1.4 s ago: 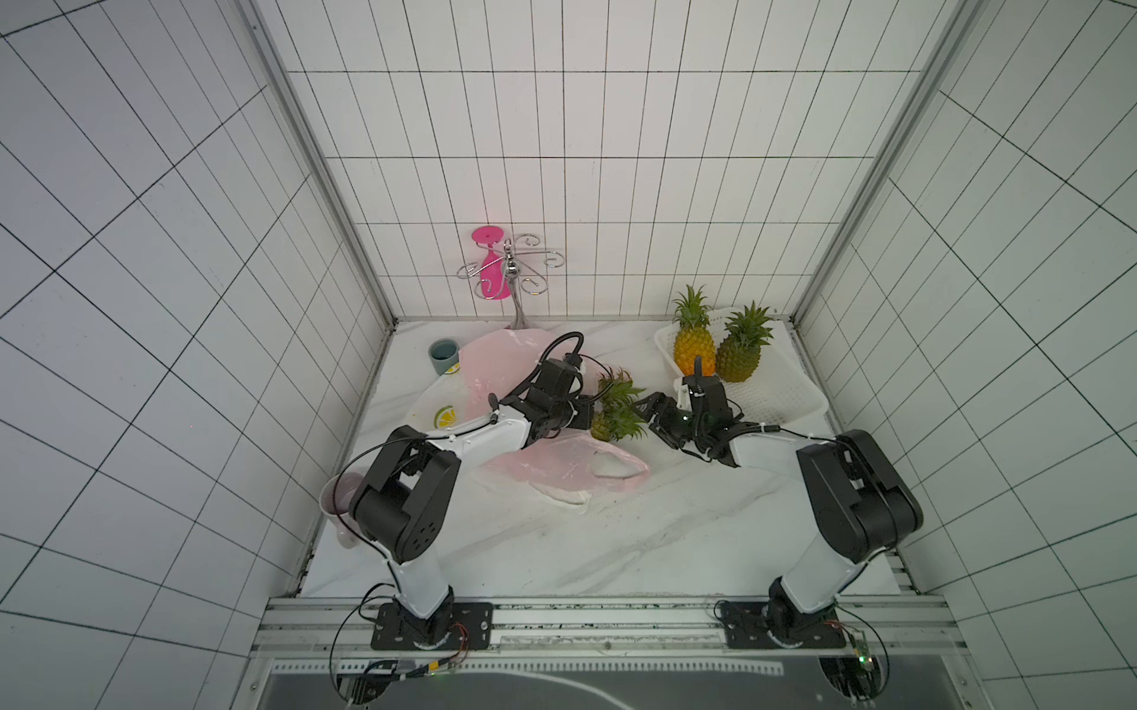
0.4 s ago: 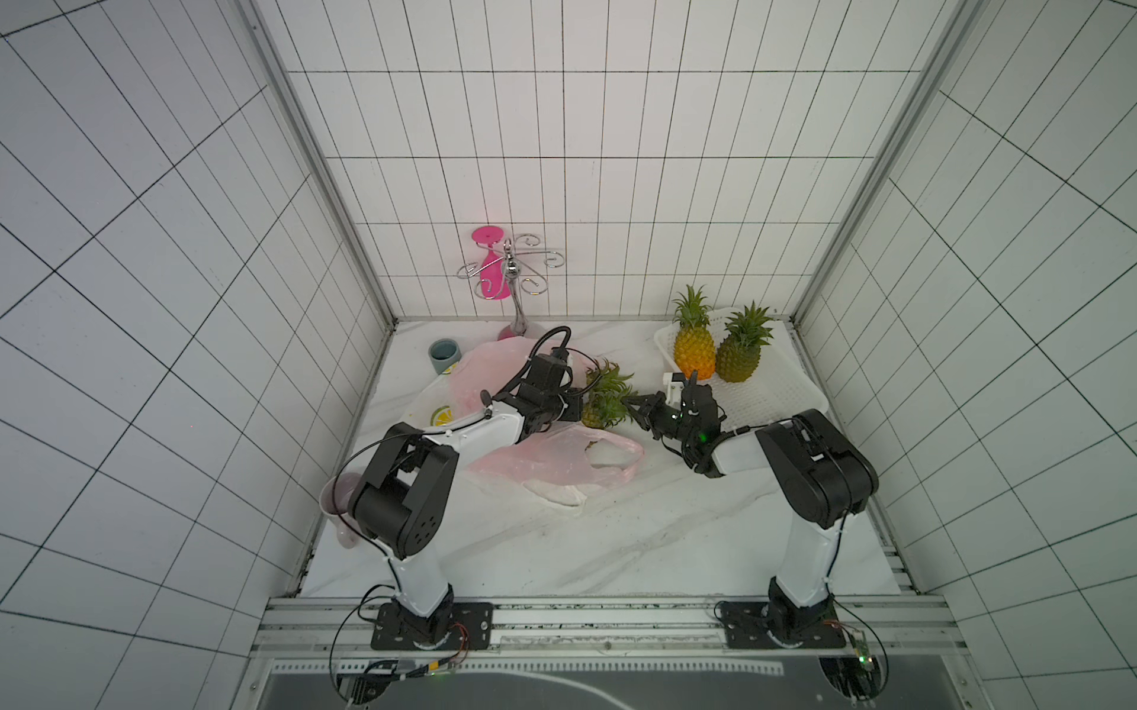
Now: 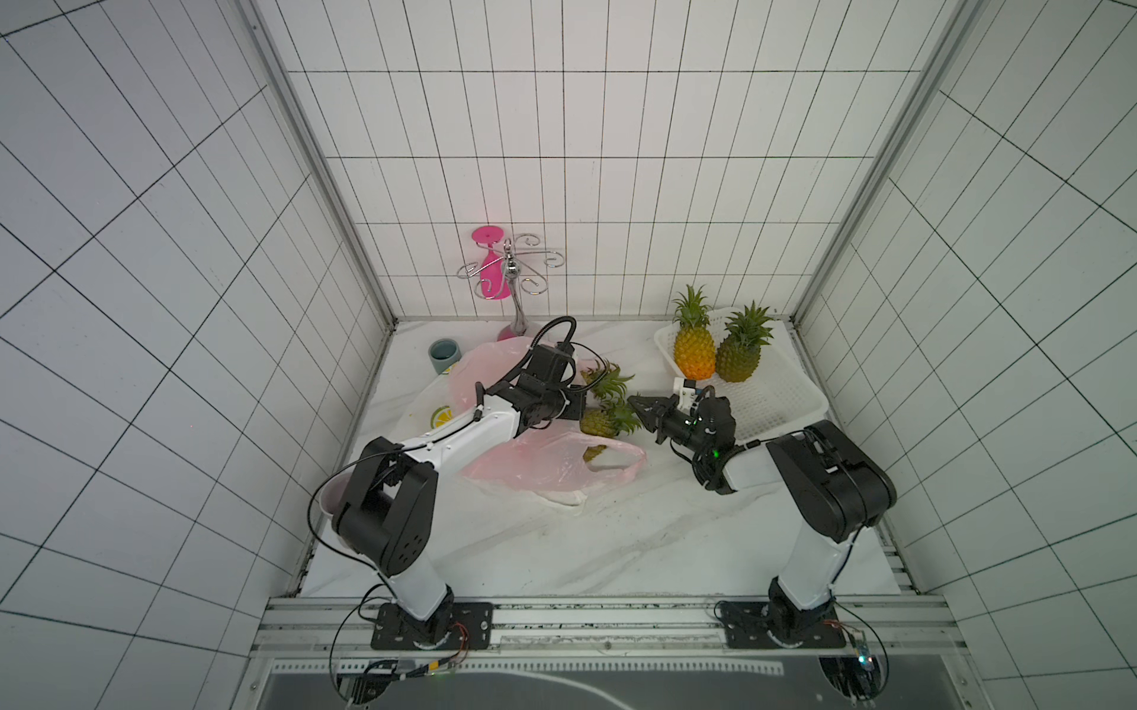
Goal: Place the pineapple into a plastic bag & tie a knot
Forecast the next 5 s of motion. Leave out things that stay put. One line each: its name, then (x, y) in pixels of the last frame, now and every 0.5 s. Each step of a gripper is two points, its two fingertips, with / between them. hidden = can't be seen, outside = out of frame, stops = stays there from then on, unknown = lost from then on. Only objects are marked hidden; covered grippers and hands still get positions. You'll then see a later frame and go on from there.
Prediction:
pink plastic bag with fruit print: (538, 424) (538, 426) (538, 427) (538, 429) (537, 430) (536, 431) (533, 432) (534, 438) (540, 447) (534, 456) (529, 460)
white plastic bag with lemon print: (490, 422) (491, 423) (492, 424) (491, 425) (490, 425) (488, 427) (482, 434) (478, 437) (476, 440) stops
robot's left gripper: (581, 402)/(582, 402) (577, 412)/(577, 413) (583, 416)/(584, 416) (585, 415)/(586, 415) (582, 409)/(582, 409) (585, 390)/(586, 390) (575, 381)/(576, 381) (568, 389)/(569, 389) (568, 373)/(568, 373) (564, 390)/(569, 390) (527, 379)/(545, 379)
robot's right gripper: (630, 398)/(630, 399) (630, 405)/(637, 429) (618, 408)/(629, 440) (618, 408)/(619, 417) (620, 400)/(619, 402) (602, 394)/(602, 396) (579, 406)/(580, 407) (569, 407)/(569, 408) (567, 425)/(567, 425) (550, 418)/(557, 423) (597, 385)/(609, 390)

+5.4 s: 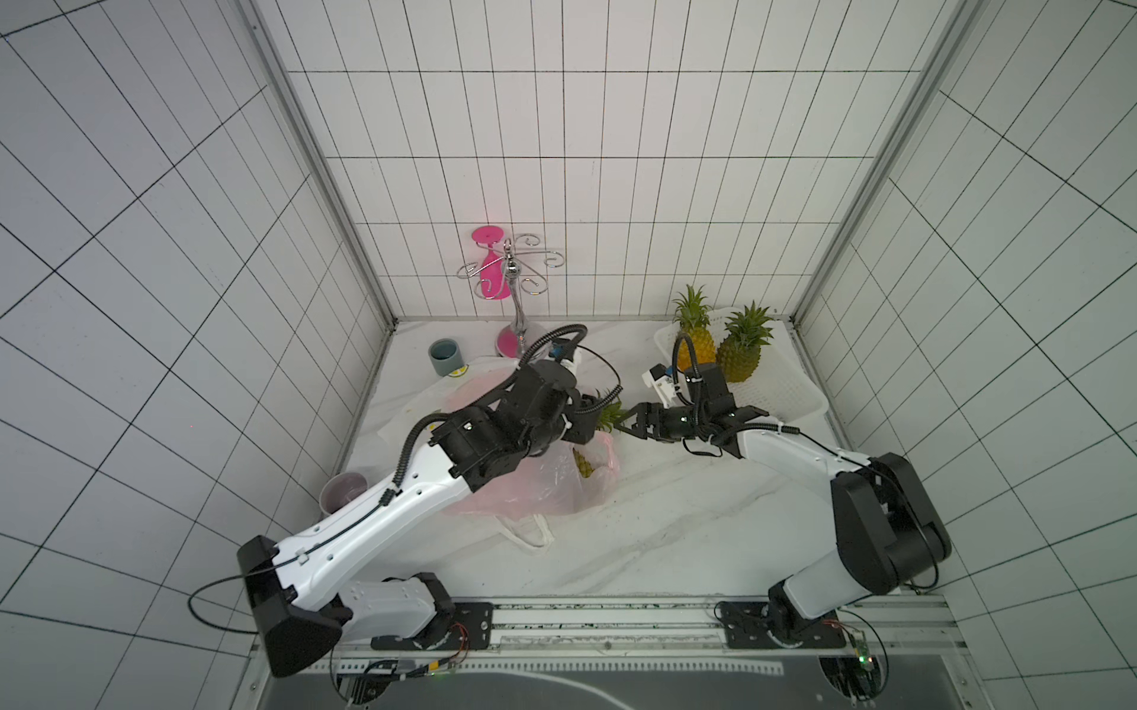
yellow pineapple with green crown: (590, 415) (588, 415) (586, 415) (586, 414) (589, 412) (587, 405) (572, 412) (559, 415) (549, 427) (578, 412) (607, 397)
pink plastic bag with fruit print: (524, 449) (519, 446) (519, 446) (519, 446) (552, 467) (560, 478) (540, 476) (532, 480) (519, 492) (555, 461) (591, 429)
white plastic bag with lemon print: (469, 446) (469, 446) (469, 446) (469, 446) (479, 444) (492, 445) (492, 446) (487, 450) (484, 458) (504, 430) (524, 401)
robot's left gripper: (574, 401)/(599, 405) (607, 458)/(634, 460) (605, 456)/(632, 462) (598, 458)/(625, 467) (643, 443)/(644, 443) (582, 404)/(583, 404) (514, 426)/(515, 426) (502, 429)/(502, 429) (520, 391)/(521, 391) (620, 322)/(620, 322) (630, 378)/(631, 378)
robot's right gripper: (615, 424)/(632, 428) (658, 427)/(674, 436) (669, 421)/(681, 431) (670, 419)/(680, 429) (670, 421)/(681, 430) (647, 435)/(663, 443) (612, 383)/(626, 393) (586, 391)/(588, 393) (556, 430)/(557, 430) (605, 396)/(605, 396) (612, 400)/(613, 400)

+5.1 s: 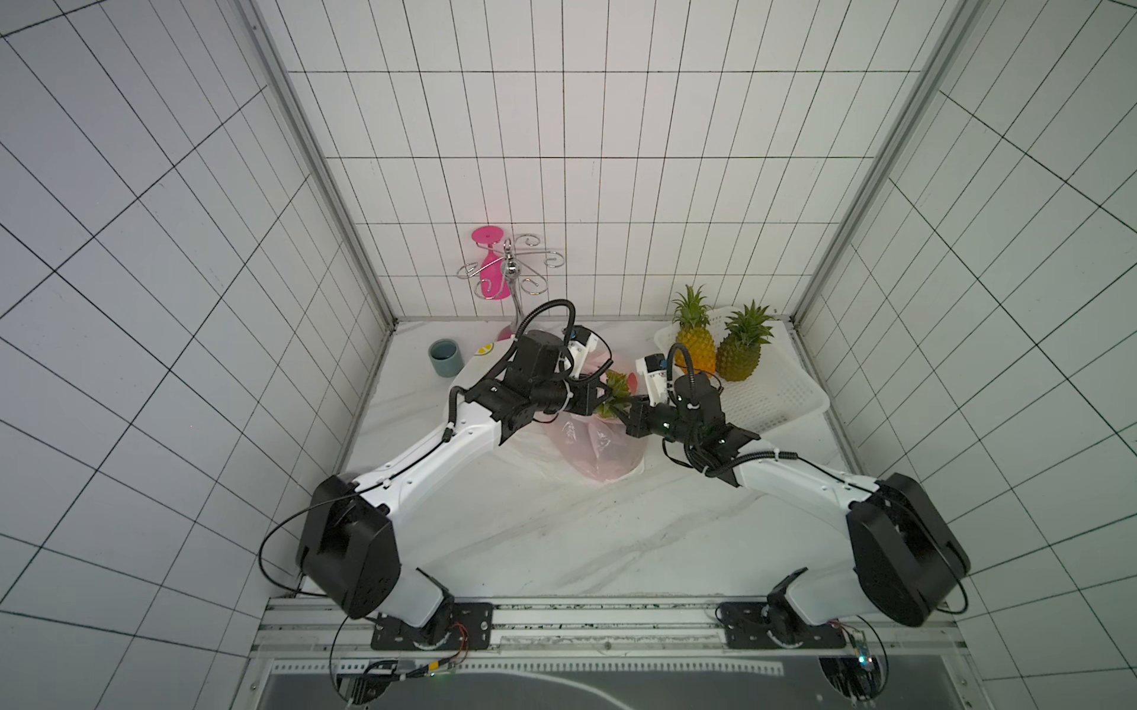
yellow pineapple with green crown: (613, 394) (606, 396) (615, 389) (590, 403) (574, 410) (572, 408) (566, 385) (588, 373) (609, 426) (612, 423) (621, 412)
pink plastic bag with fruit print: (599, 422) (597, 410) (599, 414) (568, 424) (552, 431) (552, 430) (555, 395) (582, 350) (604, 405) (607, 409) (605, 415)
white plastic bag with lemon print: (528, 396) (513, 401) (508, 406) (497, 403) (487, 406) (487, 406) (489, 408) (496, 420) stops
robot's left gripper: (613, 393)/(613, 393) (590, 415)/(590, 415) (553, 438)/(553, 438) (509, 436)/(510, 436) (492, 439)/(492, 439) (492, 439)/(492, 439) (491, 337)/(491, 336) (457, 235)/(457, 235) (553, 379)/(554, 379) (542, 318)/(542, 318) (550, 348)/(551, 348)
robot's right gripper: (609, 405)/(610, 405) (595, 421)/(603, 420) (625, 411)/(647, 408) (613, 369)/(636, 366) (586, 375)/(614, 361) (578, 366)/(584, 363) (615, 315)/(616, 315) (705, 226)/(706, 226) (666, 374)/(666, 374) (694, 335)/(695, 335) (691, 355)/(705, 354)

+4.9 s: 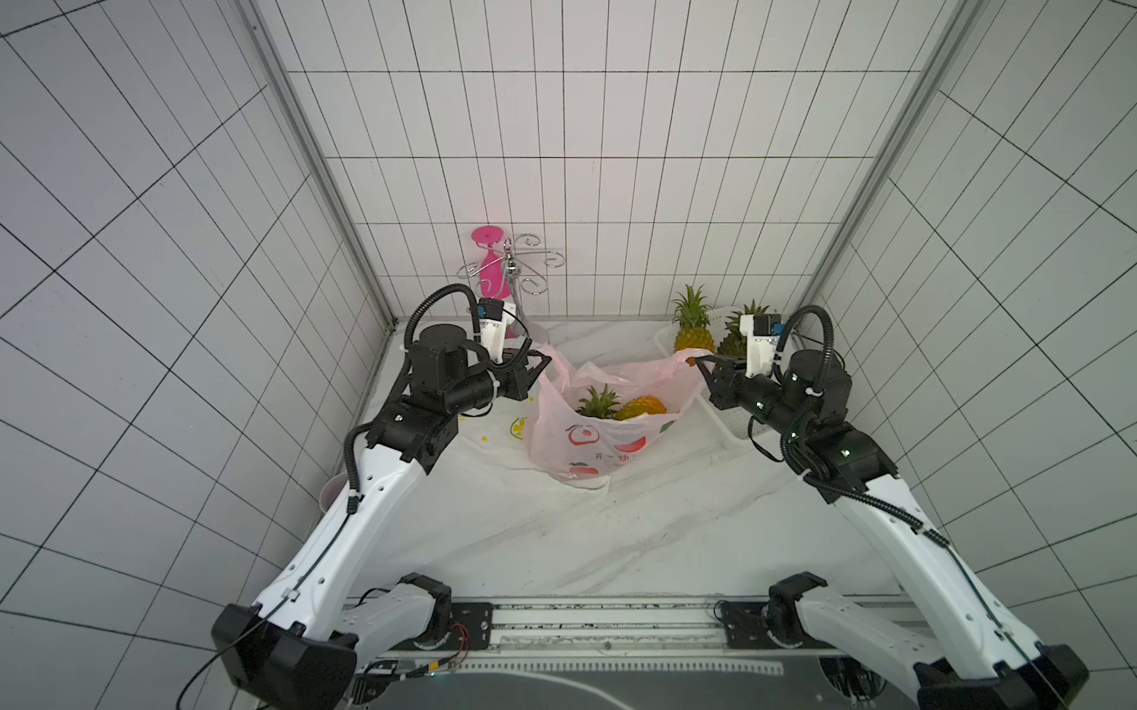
robot's left gripper: (550, 356)/(551, 356) (555, 334)/(555, 334) (554, 330)/(554, 330) (553, 326)/(553, 327) (514, 344)/(528, 344) (546, 327)/(562, 342) (584, 341)/(593, 350) (585, 347)/(586, 348) (583, 352)/(583, 352) stops
robot's right gripper: (696, 357)/(700, 356) (643, 323)/(669, 307) (534, 370)/(552, 342) (530, 360)/(538, 347) (561, 328)/(562, 328) (560, 329)/(560, 329) (560, 329)/(560, 328) (578, 310)/(588, 305) (683, 284)/(714, 276) (630, 357)/(659, 342) (647, 335)/(652, 333)

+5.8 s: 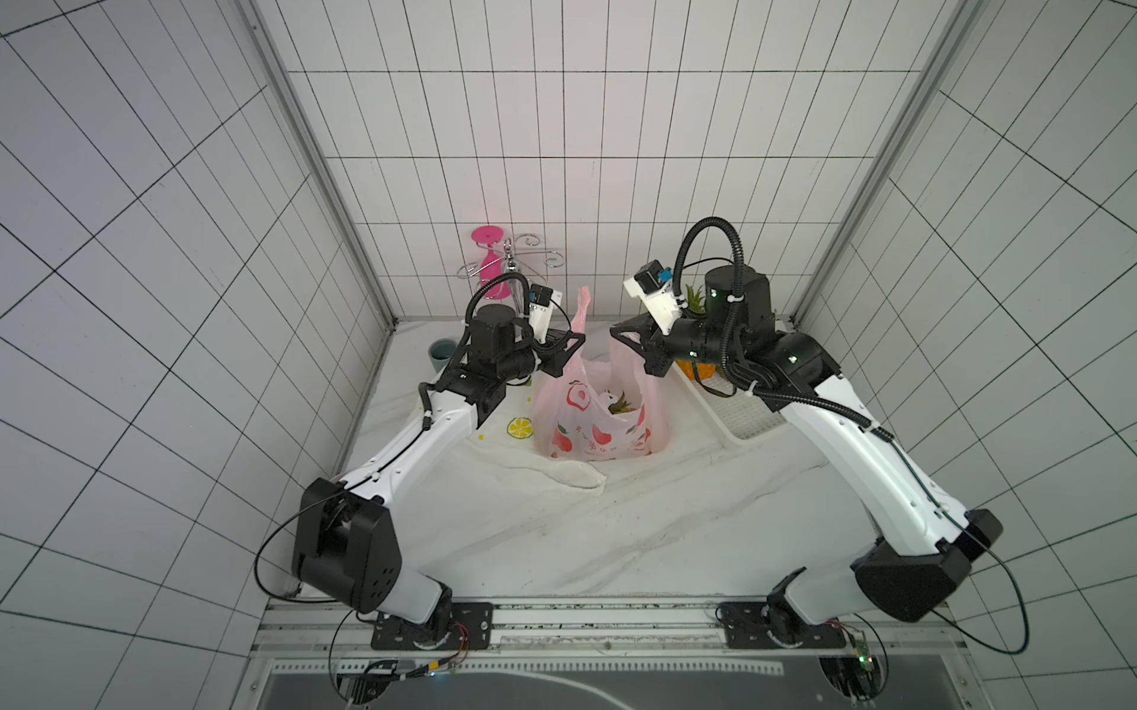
yellow pineapple with green crown: (611, 412) (618, 422) (631, 427) stops
pink plastic bag with fruit print: (599, 401) (611, 415) (624, 420) (624, 426) stops
robot's left gripper: (585, 339)/(585, 339) (620, 364)/(620, 365) (632, 366)/(633, 368) (630, 368)/(640, 383) (634, 366)/(644, 383) (641, 368)/(645, 373) (644, 368)/(644, 368) (644, 368)/(644, 368) (645, 371)/(645, 371) (643, 373)/(646, 377) (641, 375)/(646, 381)
robot's right gripper: (610, 332)/(611, 331) (613, 336)/(613, 335) (612, 349)/(613, 348) (618, 347)/(618, 347) (611, 347)/(611, 346) (603, 349)/(603, 349) (648, 322)/(665, 312) (665, 318)/(687, 318) (640, 337)/(648, 335) stops

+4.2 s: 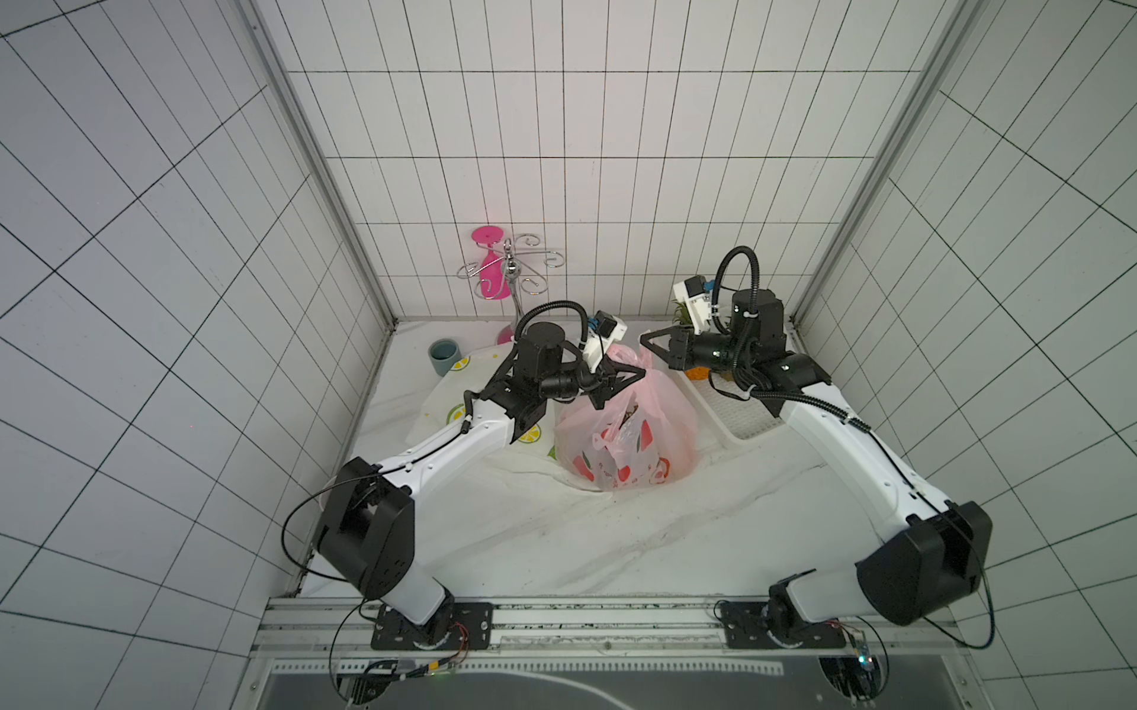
robot's left gripper: (645, 373)/(645, 374) (643, 373)/(646, 378) (640, 379)/(644, 384) (644, 375)/(645, 375) (633, 390)/(633, 390) (624, 389)/(633, 394) (625, 390)/(636, 397) (626, 390)/(637, 399) (636, 393)/(640, 395) (630, 396)/(640, 401) (638, 403)/(639, 404)
robot's right gripper: (641, 339)/(642, 339) (643, 339)/(644, 339) (646, 336)/(647, 336) (641, 400)/(641, 399) (618, 407)/(619, 407) (623, 403)/(623, 403) (621, 406)/(622, 406) (621, 407)/(622, 406) (620, 407)/(621, 407) (613, 416)/(614, 415) (610, 418)/(610, 418)

